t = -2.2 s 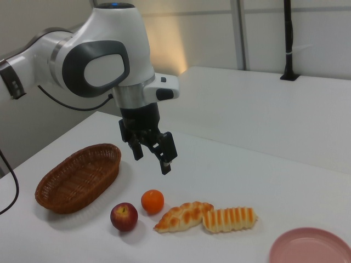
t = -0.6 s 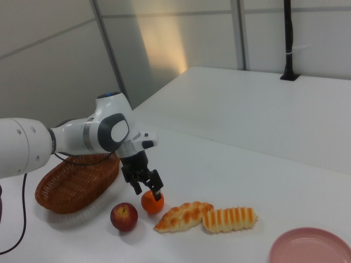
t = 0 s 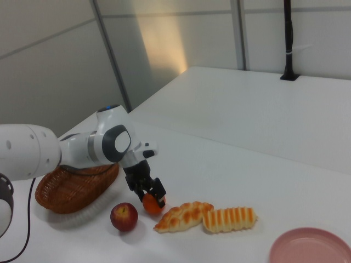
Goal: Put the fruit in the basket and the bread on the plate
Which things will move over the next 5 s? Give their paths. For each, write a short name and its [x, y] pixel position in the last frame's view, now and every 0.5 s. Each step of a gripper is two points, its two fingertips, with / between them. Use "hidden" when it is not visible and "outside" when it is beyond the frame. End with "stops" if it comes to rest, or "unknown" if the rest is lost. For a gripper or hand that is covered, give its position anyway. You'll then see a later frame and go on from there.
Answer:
orange: [154, 203] [155, 202] [123, 190] [91, 178] [77, 173] [78, 174] stops
braided bread: [184, 217] [184, 217] [184, 217] [184, 217] [184, 217] [184, 217] [184, 217] [184, 217] [184, 216] [205, 207] [231, 195]
striped bread roll: [230, 220] [230, 220] [230, 220] [230, 220] [230, 220] [230, 220] [230, 220] [230, 220] [230, 220] [234, 220] [240, 220]
gripper: [162, 206]/[145, 201] [163, 209]/[150, 205] [147, 187]/[134, 183] [106, 178]/[93, 177] [67, 183]/[53, 181] [94, 179]/[83, 175] [171, 187]/[164, 174] [178, 212]/[178, 195] [183, 227]/[182, 208] [196, 212]/[195, 201] [210, 183]/[209, 177]

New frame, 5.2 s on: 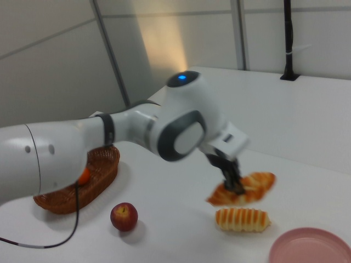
braided bread: [242, 190] [296, 258] [314, 261] [323, 262] [321, 262] stops
gripper: [243, 193]/[242, 186] [295, 261]/[295, 252] outside outside/[315, 252] [263, 239]/[253, 213] [201, 215]/[186, 198] [165, 208]/[147, 197] [144, 212]/[125, 205] [131, 209]/[112, 203] [129, 215]/[111, 210] [134, 223]/[116, 219]

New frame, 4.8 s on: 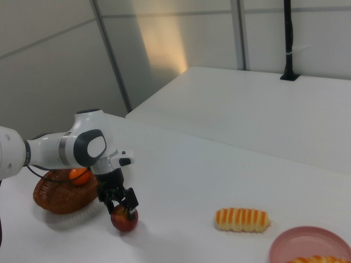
red apple: [124, 218] [124, 205] [100, 186] [71, 177] [75, 178] [87, 180] [82, 183] hidden hidden hidden hidden
gripper: [132, 219]/[114, 213] [135, 220]/[118, 215] [112, 185]/[96, 181] [75, 184]/[59, 181] [70, 184]/[55, 181] [107, 177]/[96, 171] [184, 183]/[177, 168] [233, 203]/[226, 181] [248, 228]/[240, 206] [251, 234]/[243, 212] [249, 233]/[243, 218]

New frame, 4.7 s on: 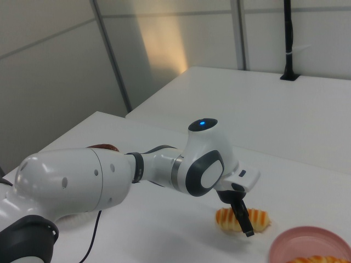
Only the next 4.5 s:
striped bread roll: [242, 220] [242, 221] [269, 221] [303, 220] [305, 227] [307, 235] [308, 241] stops
gripper: [251, 235]/[242, 213] [249, 233]/[244, 223] [258, 213]/[258, 213] [310, 230]/[310, 230] [320, 258]/[318, 252] outside/[314, 242] [261, 209]/[249, 185] [182, 179]/[163, 166] [157, 168]/[133, 159] [155, 166]/[131, 157]

